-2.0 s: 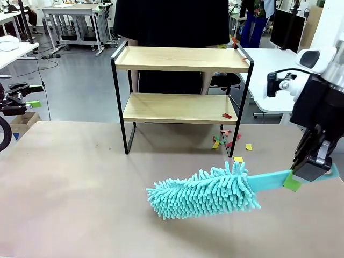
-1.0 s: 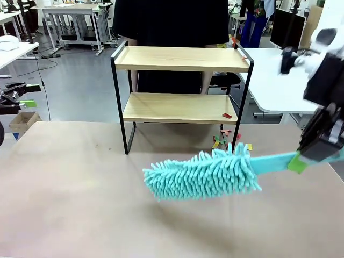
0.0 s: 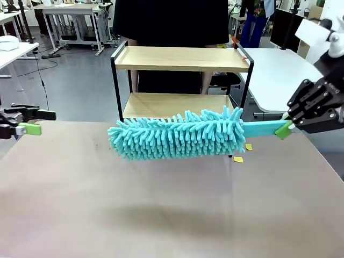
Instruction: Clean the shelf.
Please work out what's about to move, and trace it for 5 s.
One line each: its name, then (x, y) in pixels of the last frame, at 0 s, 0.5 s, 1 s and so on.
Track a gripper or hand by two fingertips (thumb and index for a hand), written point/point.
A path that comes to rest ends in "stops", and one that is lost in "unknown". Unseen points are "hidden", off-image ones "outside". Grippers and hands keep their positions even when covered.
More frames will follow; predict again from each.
turquoise microfiber duster: (203, 133) (204, 142) (204, 144) (204, 144) (204, 144) (204, 144) (206, 140) (209, 128) stops
robot's left gripper: (40, 130)/(55, 115) (61, 119)/(72, 107) (58, 120)/(69, 108) (59, 117)/(74, 103) (83, 116)/(92, 100) (108, 126)/(117, 111) (108, 126)/(117, 111) (109, 128)/(116, 115) (112, 123)/(120, 111) (112, 124)/(124, 111) (128, 128)/(138, 113)
robot's right gripper: (276, 131)/(278, 135) (276, 140)/(277, 144) (275, 141)/(277, 145) (275, 141)/(277, 145) (275, 141)/(277, 145) (276, 141)/(277, 145) (277, 140)/(279, 144) (280, 132)/(281, 135) stops

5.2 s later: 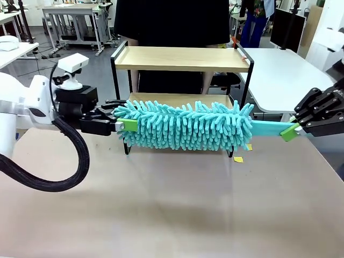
robot's left gripper: (137, 126)/(146, 111) (152, 131)/(160, 115) (153, 133)/(160, 116) (154, 136)/(160, 120) (150, 134)/(157, 118) (154, 137)/(159, 124) (157, 135)/(161, 126) (159, 131)/(161, 128) stops
robot's right gripper: (281, 134)/(282, 137) (284, 134)/(285, 138) (284, 135)/(285, 138) (284, 135)/(285, 138) (283, 135)/(284, 138) (283, 135)/(284, 138) (283, 135)/(284, 138) (283, 135)/(284, 138) (283, 128)/(290, 143) (291, 106)/(302, 125) (335, 56)/outside

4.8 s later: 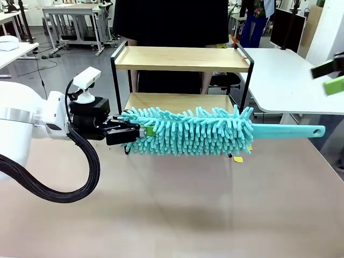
turquoise microfiber duster: (212, 132) (211, 131) (156, 86) (100, 41) (55, 24) (43, 54) (43, 71) (46, 78) stops
robot's left gripper: (159, 131)/(160, 127) (158, 130)/(159, 127) (122, 72)/(122, 69) (72, 21)/(69, 20) (24, 28)/(19, 26) (22, 59)/(16, 57) (33, 78)/(28, 76) (36, 80)/(31, 79) stops
robot's right gripper: (314, 73)/(327, 84) (336, 58)/outside (331, 62)/(343, 69) (333, 61)/outside stops

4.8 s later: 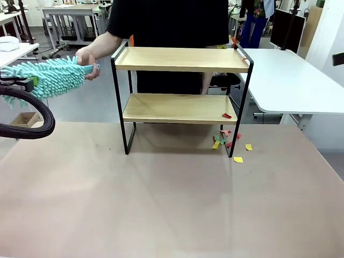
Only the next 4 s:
turquoise microfiber duster: (46, 79) (46, 78) (48, 81) (52, 80) (54, 74) (52, 73) hidden hidden hidden
human hand on the left: (79, 63)/(85, 78) (78, 64)/(85, 74) (79, 65)/(86, 75) (81, 64)/(88, 74) (84, 61)/(90, 72) (84, 61)/(90, 72) (106, 70)/(112, 78) (124, 77)/(129, 83) outside
robot's left gripper: (36, 80)/(31, 79) (41, 82)/(23, 77) (45, 82)/(19, 77) (18, 43)/outside outside outside stops

